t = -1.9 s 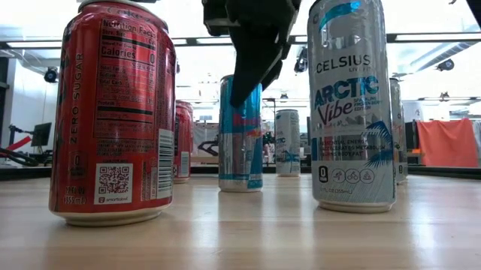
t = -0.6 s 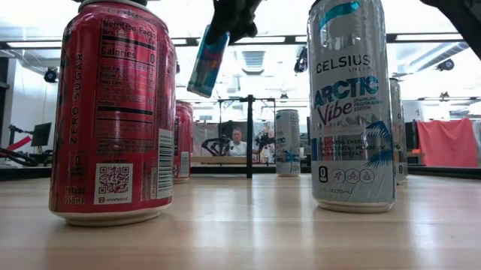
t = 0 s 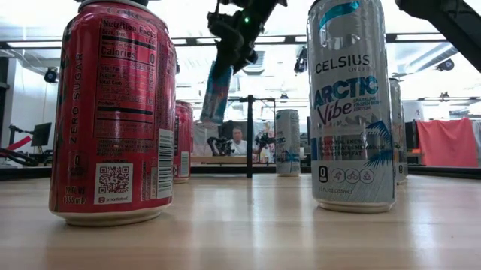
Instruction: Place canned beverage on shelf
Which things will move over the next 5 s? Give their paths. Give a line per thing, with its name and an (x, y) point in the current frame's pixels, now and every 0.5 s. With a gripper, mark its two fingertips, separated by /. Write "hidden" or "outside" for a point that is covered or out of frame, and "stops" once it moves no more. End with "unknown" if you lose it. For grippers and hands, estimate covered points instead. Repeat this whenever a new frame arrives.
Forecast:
blue slim Red Bull can: (217, 93) (226, 113) (225, 124) (225, 125) stops
robot's left gripper: outside outside outside outside outside outside (139, 2)/(139, 2) (137, 3)/(137, 3) (138, 5)/(138, 5) (141, 9)/(141, 9) (141, 9)/(141, 9)
robot's right gripper: (216, 78)/(222, 80) (222, 98)/(228, 99) (222, 109)/(227, 109) (219, 106)/(226, 106) (211, 77)/(219, 79) (210, 64)/(215, 67) (216, 97)/(216, 97) (224, 103)/(224, 103) (228, 106)/(228, 106) stops

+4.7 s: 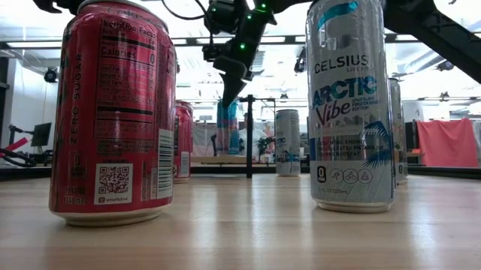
robot's left gripper: (141, 9)/(141, 9) (141, 9)/(141, 9) (141, 9)/(141, 9) (141, 9)/(141, 9) (141, 9)/(141, 9) (141, 9)/(141, 9) (141, 9)/(141, 9) (141, 9)/(141, 9) (141, 8)/(141, 8) (142, 9)/(142, 9) (152, 23)/(152, 23)
robot's right gripper: (225, 106)/(225, 106) (227, 107)/(227, 107) (225, 108)/(225, 108) (225, 108)/(225, 108) (223, 107)/(223, 107) (220, 105)/(220, 105) (225, 109)/(225, 109) (221, 106)/(221, 106) (204, 81)/(204, 81) (192, 28)/(192, 28) (194, 18)/(194, 18)

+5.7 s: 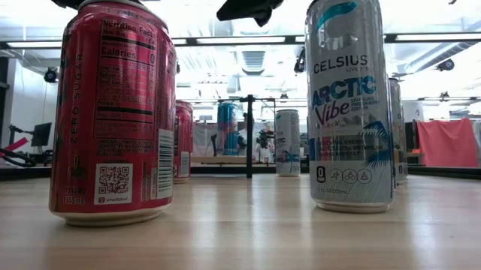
robot's left gripper: (166, 18)/(166, 18) outside (175, 8)/(175, 8) (173, 21)/(173, 18) (177, 26)/(176, 11) (178, 26)/(176, 12) (193, 50)/(193, 43) (179, 54)/(181, 50) (178, 65)/(186, 65) (181, 82)/(185, 81) (182, 83)/(186, 84)
robot's right gripper: (219, 17)/(219, 17) (229, 13)/(229, 13) (234, 27)/(234, 28) (232, 30)/(232, 30) (232, 31)/(232, 31) (232, 31)/(232, 31) (232, 31)/(232, 31) (233, 16)/(233, 16) (231, 26)/(231, 26) (247, 2)/(247, 2) (250, 9)/(250, 9)

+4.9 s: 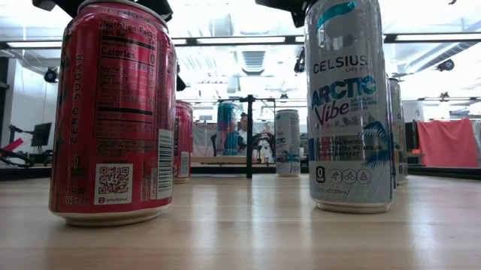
robot's left gripper: (182, 84)/(186, 84) (183, 85)/(186, 87) (183, 89)/(187, 90) (180, 96)/(182, 96) (179, 93)/(182, 92) (178, 99)/(185, 95) (174, 115)/(182, 110) (174, 118)/(182, 111) (175, 117)/(182, 112) (169, 98)/(176, 95) (126, 81)/(141, 79)
robot's right gripper: (252, 3)/(252, 3) (244, 24)/(245, 25) (245, 24)/(245, 24) (244, 29)/(244, 29) (244, 32)/(244, 32) stops

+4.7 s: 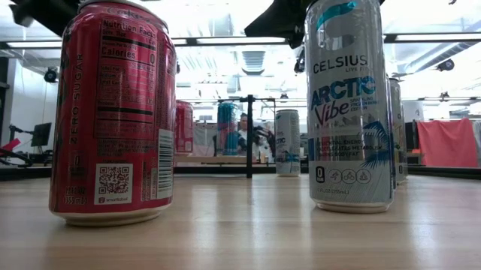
robot's left gripper: (156, 84)/(165, 81) (122, 81)/(139, 79) (123, 97)/(140, 97) (125, 107)/(145, 105) (129, 110)/(152, 109) (129, 97)/(152, 95) (124, 72)/(144, 72) (135, 83)/(137, 83) (137, 93)/(137, 93) (136, 100)/(136, 100) (136, 99)/(136, 99)

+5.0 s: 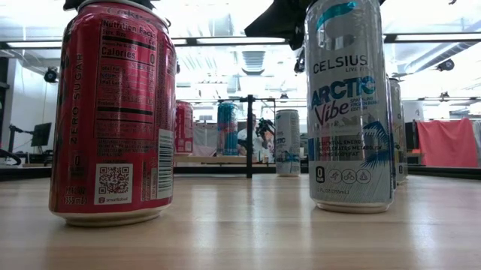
robot's left gripper: (136, 99)/(136, 99) (135, 94)/(135, 94) (136, 97)/(136, 97) (140, 95)/(140, 95) (137, 97)/(137, 97) (141, 97)/(141, 97) (138, 88)/(138, 88) (112, 92)/(112, 92) (121, 100)/(121, 100) (126, 96)/(126, 96) (138, 93)/(138, 93)

